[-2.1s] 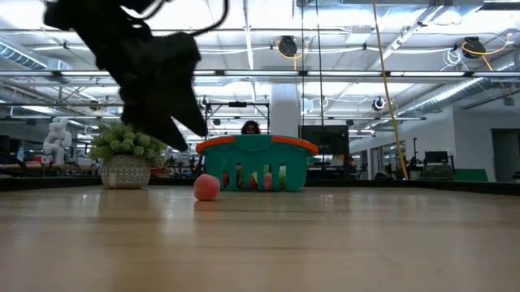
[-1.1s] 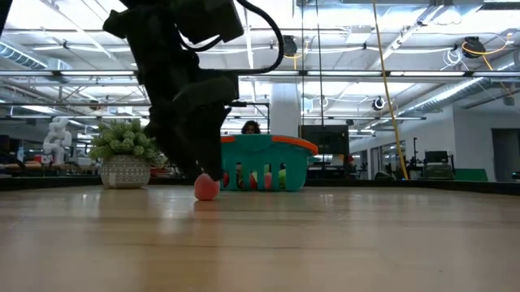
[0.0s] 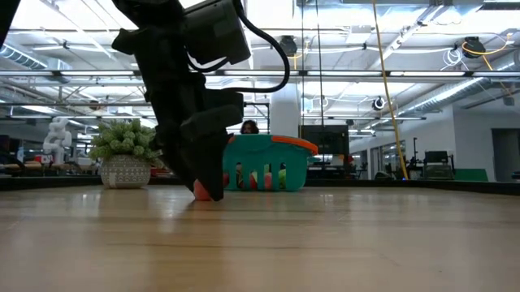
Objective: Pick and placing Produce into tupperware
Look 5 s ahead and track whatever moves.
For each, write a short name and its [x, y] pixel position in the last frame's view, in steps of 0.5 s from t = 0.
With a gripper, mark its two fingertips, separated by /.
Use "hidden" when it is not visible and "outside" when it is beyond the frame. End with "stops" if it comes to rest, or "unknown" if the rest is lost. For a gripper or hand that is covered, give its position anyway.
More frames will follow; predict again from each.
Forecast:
pink toy peach: [206, 187] [201, 187] [192, 184] [217, 140] [233, 112] [236, 111] hidden hidden hidden hidden hidden
robot's left gripper: [202, 198]/[220, 200] [207, 197]/[215, 198] [201, 195]/[209, 195] [221, 145]/[229, 146] [244, 111]/[251, 113] [241, 116]/[249, 114] [249, 139]/[256, 137] [253, 158]/[261, 156] [255, 158]/[265, 155] [254, 158]/[267, 154] [243, 102]/[256, 94]

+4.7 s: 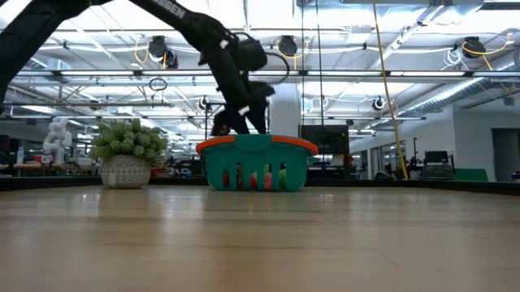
robot's left gripper: [253, 147]/[267, 142] [225, 58]/[236, 46] outside outside [123, 38]/[126, 16] [121, 69]/[123, 49] [120, 77]/[122, 60] [117, 94]/[118, 77] [129, 108]/[132, 93] [143, 127]/[146, 117] [147, 136]/[148, 126]
robot's right gripper: outside outside outside outside outside outside outside/[387, 16] [417, 3]/[399, 19] [428, 6]/[408, 22] [414, 33]/[398, 47] [408, 56]/[394, 68]

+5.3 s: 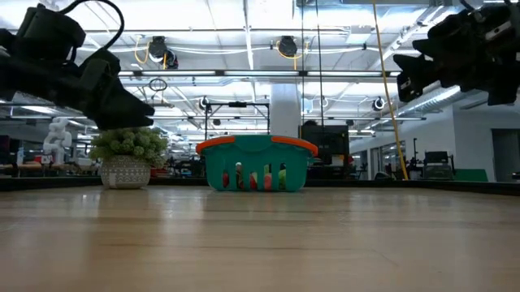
robot's left gripper: [155, 123]/[155, 112] [155, 117]/[154, 106] [152, 118]/[154, 108] [151, 118]/[154, 104] [151, 118]/[153, 104] [145, 86]/[144, 65] [143, 68]/[140, 44] stops
robot's right gripper: [410, 45]/[394, 58] [412, 45]/[395, 57] [386, 65]/[379, 73] [382, 68]/[376, 79] [386, 57]/[380, 68] [421, 7]/[409, 20] outside/[420, 7] stops

